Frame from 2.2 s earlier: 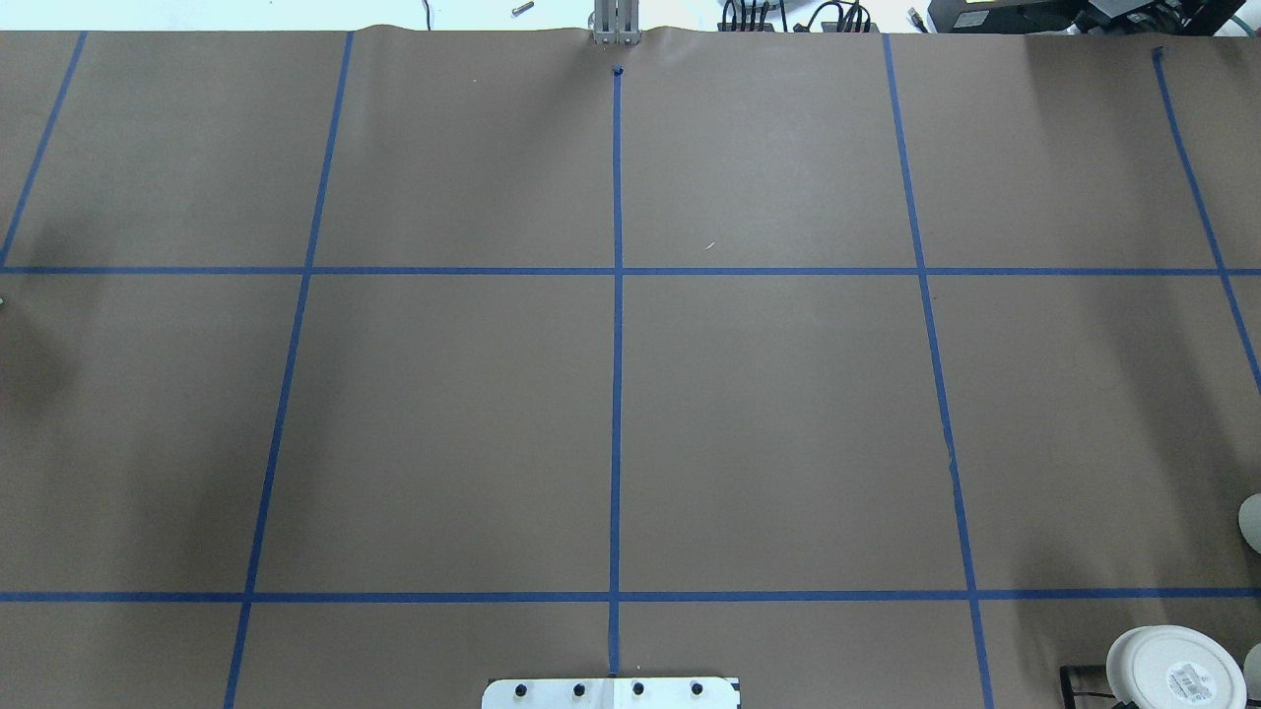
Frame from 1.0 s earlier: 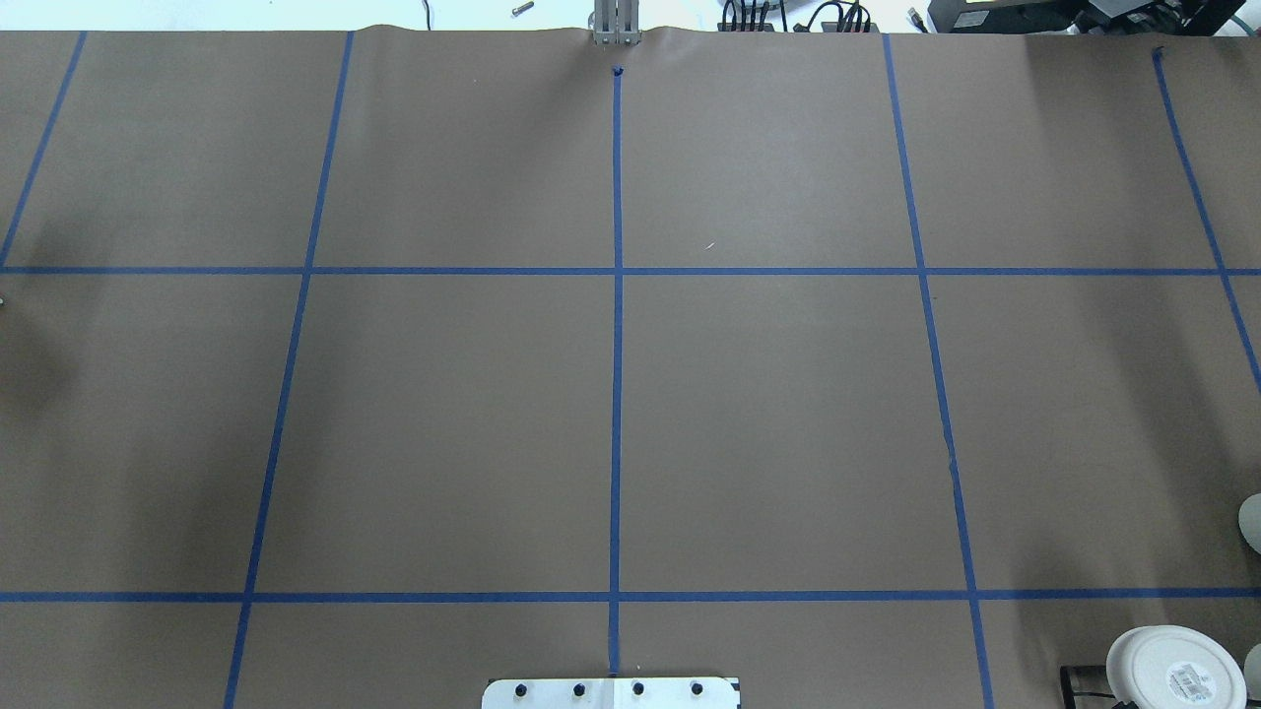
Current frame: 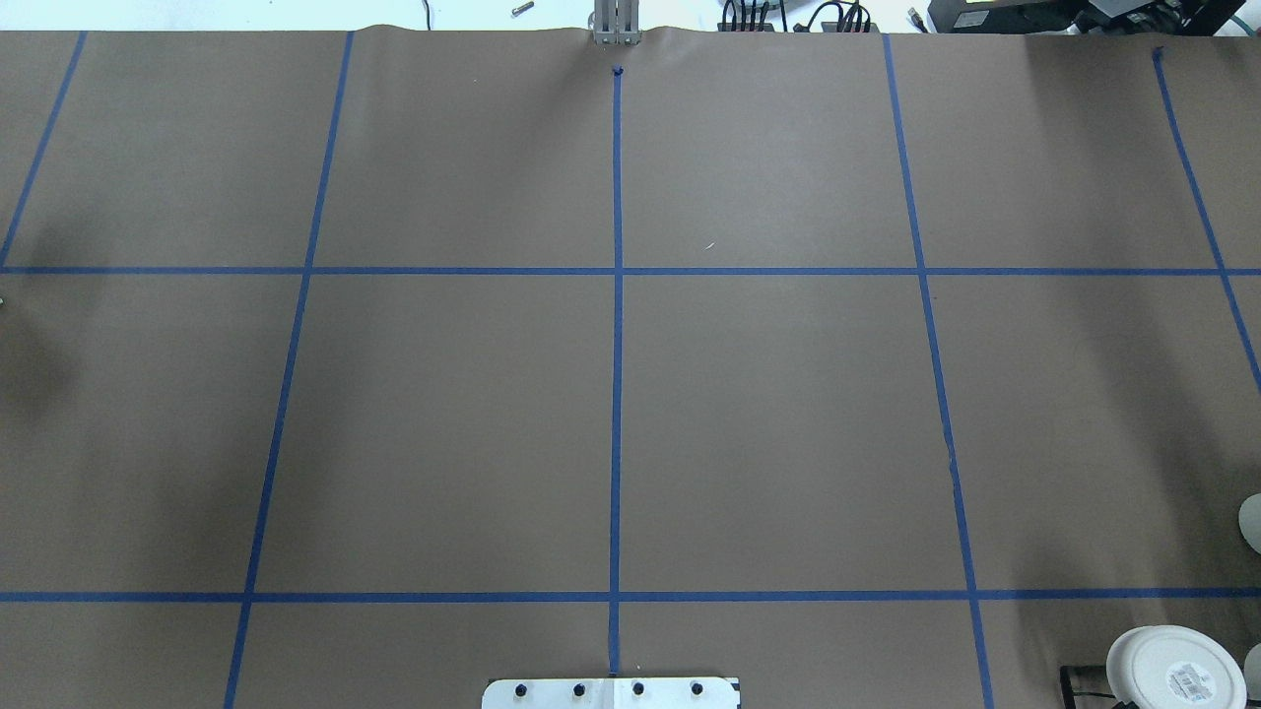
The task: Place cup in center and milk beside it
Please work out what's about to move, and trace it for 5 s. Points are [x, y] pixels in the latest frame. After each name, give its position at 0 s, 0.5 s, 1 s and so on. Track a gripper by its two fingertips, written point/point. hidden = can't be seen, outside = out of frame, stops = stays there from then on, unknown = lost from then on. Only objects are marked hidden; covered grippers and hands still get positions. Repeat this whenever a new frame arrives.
white mug: [1253, 522] [1253, 522] [1253, 522] [1253, 522] [1253, 523] [1255, 527] [1257, 530] [1257, 530] [1254, 528] [1246, 445] [1221, 275]

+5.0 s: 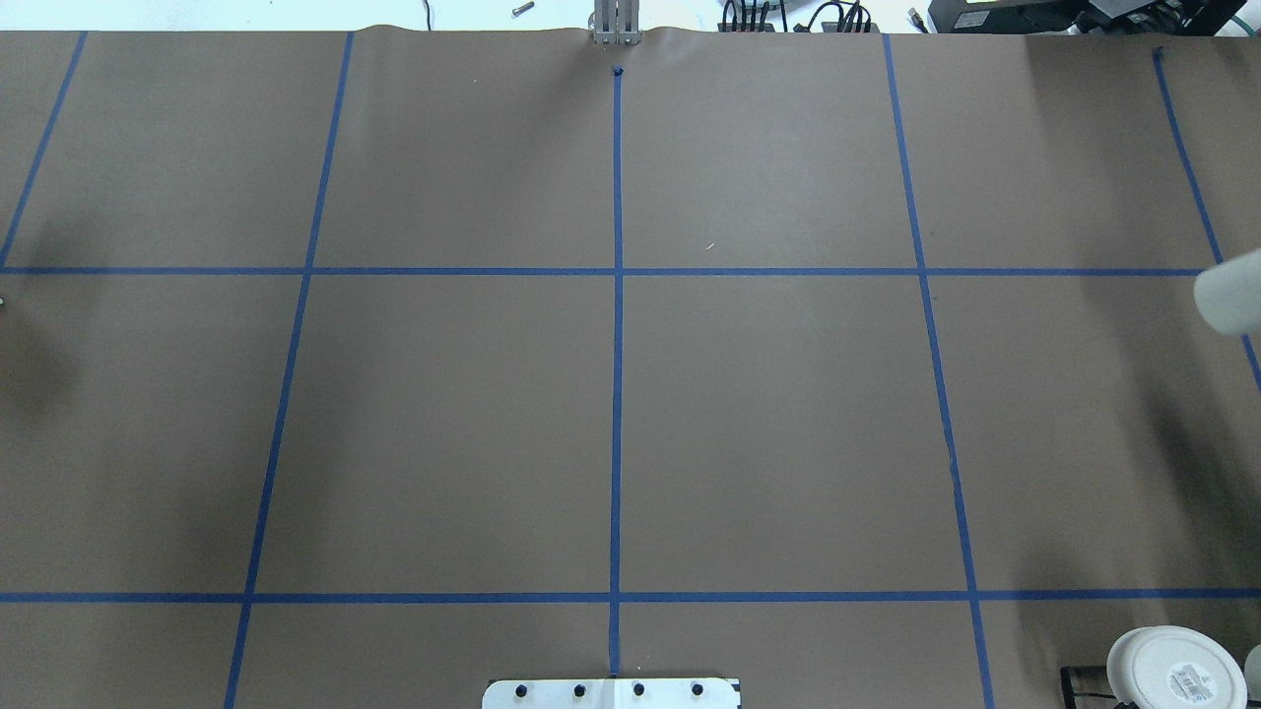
white mug: [1235, 291] [1092, 130] [863, 164] [668, 224] [645, 255] [640, 268] stops
robot's right gripper: outside [1153, 108]/[1156, 107] [856, 136]/[859, 136] [705, 218]/[709, 218] [678, 261]/[683, 261] [655, 240]/[692, 240] [722, 139]/[798, 152] [879, 131]/[955, 140] [910, 145]/[987, 153] stops

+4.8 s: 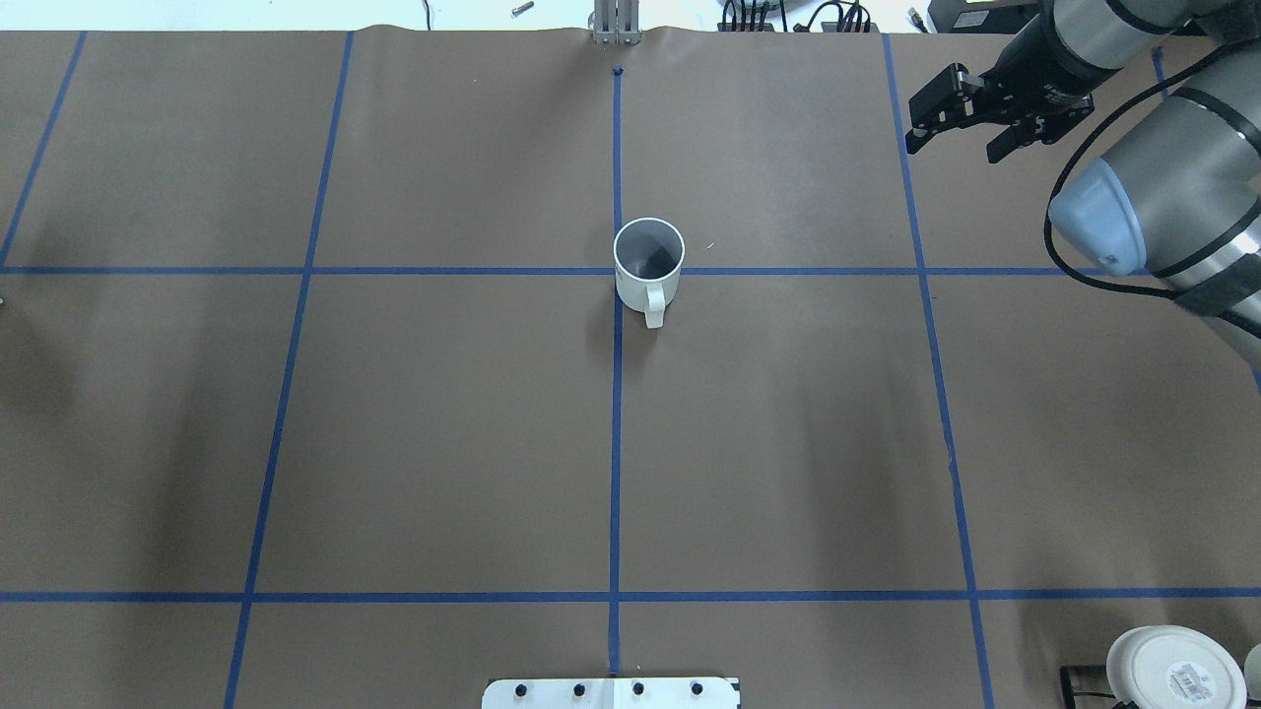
blue and white milk carton: hidden hidden hidden hidden hidden [1, 295] [11, 258] [66, 180] [220, 170] [419, 210] [512, 234]
robot's left gripper: outside outside outside outside outside outside outside [1, 119]/[28, 128] [214, 125]/[246, 127] [414, 161]/[449, 157] [508, 185]/[544, 180]

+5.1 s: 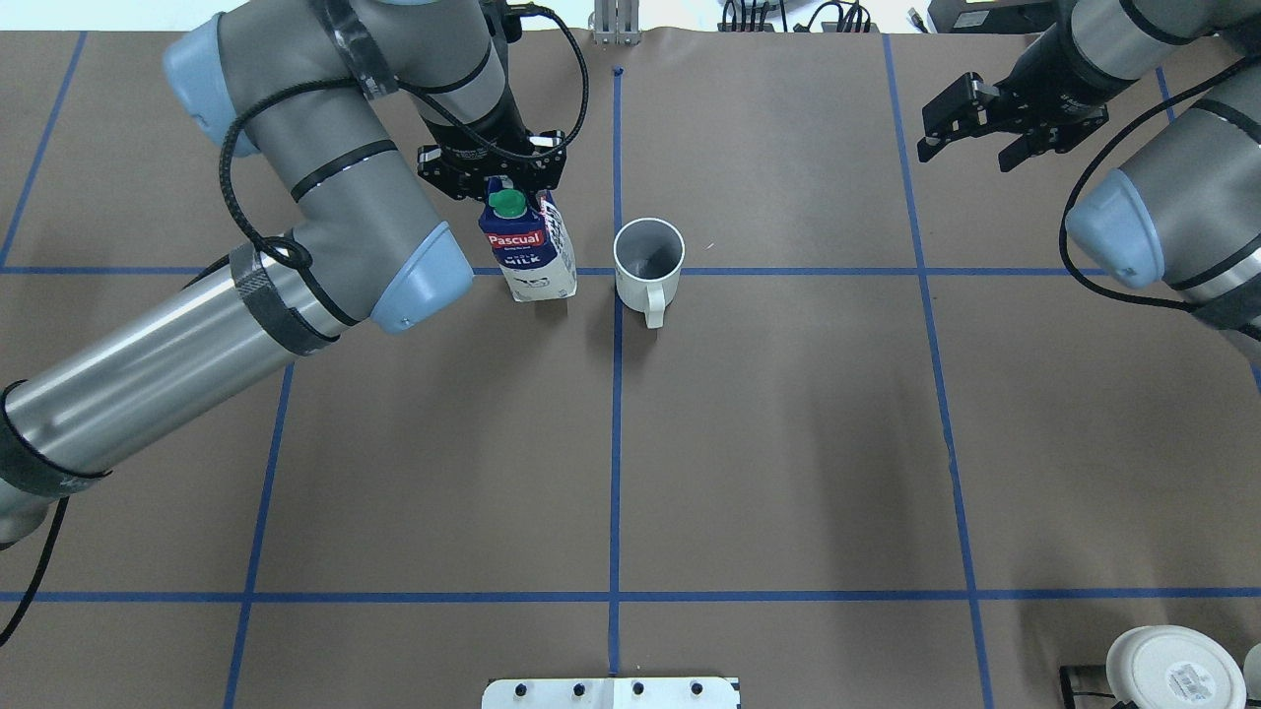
blue and white milk carton: [528, 238] [550, 252] [571, 265] stops
robot's left gripper: [518, 191]/[553, 186] [556, 210]/[592, 205] [556, 224]/[605, 216] [542, 212]/[622, 190] [431, 175]/[514, 142] [187, 180]/[266, 151] outside/[14, 241] outside outside outside outside
robot's right gripper: [924, 155]/[1001, 163] [929, 156]/[1005, 165] [930, 158]/[1007, 166] [943, 158]/[1019, 167] [995, 163]/[1073, 172] [1144, 191]/[1227, 192] outside outside outside outside outside

